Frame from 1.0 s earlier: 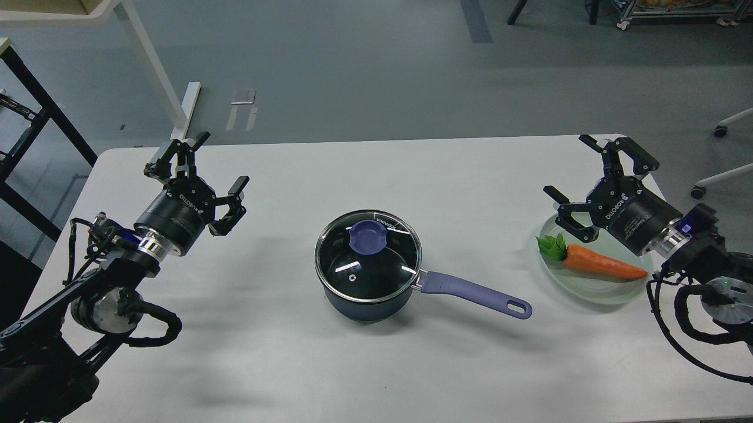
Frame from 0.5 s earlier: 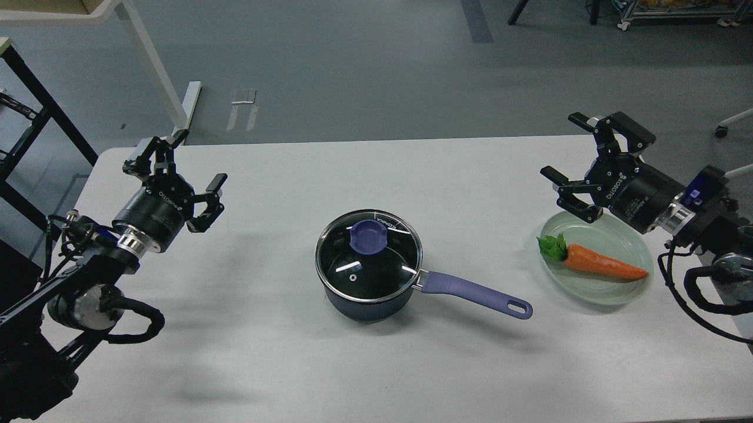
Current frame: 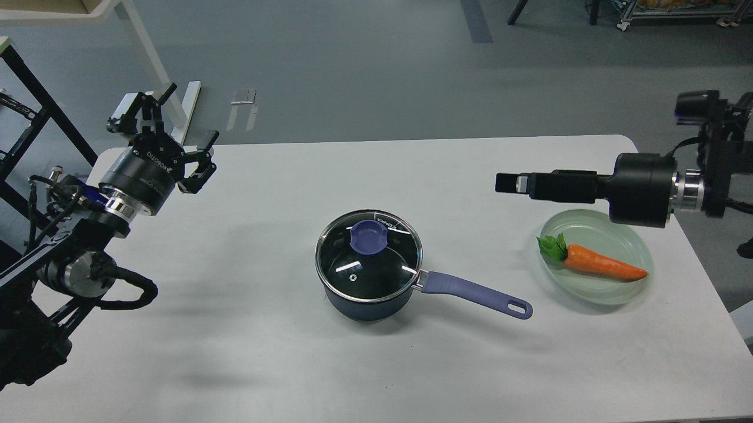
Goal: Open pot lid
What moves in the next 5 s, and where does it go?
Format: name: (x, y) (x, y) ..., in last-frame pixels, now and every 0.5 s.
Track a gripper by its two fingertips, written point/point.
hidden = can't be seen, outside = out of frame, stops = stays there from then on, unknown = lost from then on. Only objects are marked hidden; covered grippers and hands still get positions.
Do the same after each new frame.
robot's left gripper: (168, 84)/(209, 127) (176, 75)/(217, 119) (184, 75)/(225, 118) (190, 74)/(231, 118) (191, 73)/(232, 116) (251, 61)/(268, 102) (392, 193)/(364, 157) (374, 236)/(351, 194) (373, 255)/(351, 213) (375, 251)/(359, 221) (376, 241)/(366, 223)
robot's right gripper: (495, 193)/(517, 188) (496, 321)/(504, 269) (490, 324)/(502, 281) (479, 314)/(488, 284) (474, 313)/(482, 289) (473, 310)/(478, 293) stops

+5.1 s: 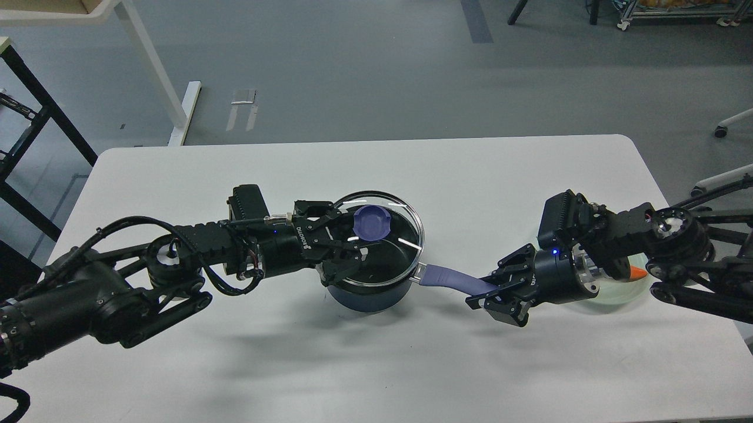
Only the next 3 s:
glass lid with blue knob: (372, 240) (344, 205) (256, 210) (225, 253) (220, 268) (216, 277) (216, 277)
robot's left gripper: (377, 239)/(367, 221) (353, 208)/(341, 189) (250, 219)/(235, 202) (211, 258)/(195, 242) (217, 279)/(188, 253) (220, 250)/(187, 227) (200, 148)/(183, 171)
robot's right gripper: (470, 305)/(476, 289) (471, 305)/(477, 289) (471, 305)/(477, 288) (472, 304)/(477, 288) (472, 304)/(478, 288) (471, 309)/(480, 283) (480, 274)/(500, 240)

